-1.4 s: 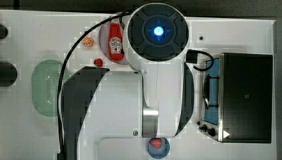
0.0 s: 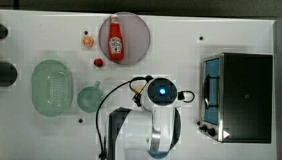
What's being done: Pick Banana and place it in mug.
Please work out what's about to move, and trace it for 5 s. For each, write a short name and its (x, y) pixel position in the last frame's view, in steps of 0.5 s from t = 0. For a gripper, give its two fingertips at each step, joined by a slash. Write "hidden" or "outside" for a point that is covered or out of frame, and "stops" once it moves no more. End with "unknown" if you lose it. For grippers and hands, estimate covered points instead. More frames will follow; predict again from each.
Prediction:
gripper: (160, 114)/(141, 103) (162, 100)/(143, 96) (158, 98)/(141, 96) (150, 98)/(142, 98) (153, 99)/(145, 99) (155, 94)/(144, 93) (108, 106)/(97, 104) (75, 120)/(65, 117) (85, 103)/(77, 99) (97, 108)/(83, 99) (104, 105)/(87, 93)

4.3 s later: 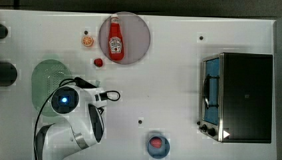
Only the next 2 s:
gripper: (96, 107)/(87, 102) (100, 104)/(83, 93) (111, 95)/(92, 78) (162, 102)/(144, 73) (170, 103)/(154, 76)

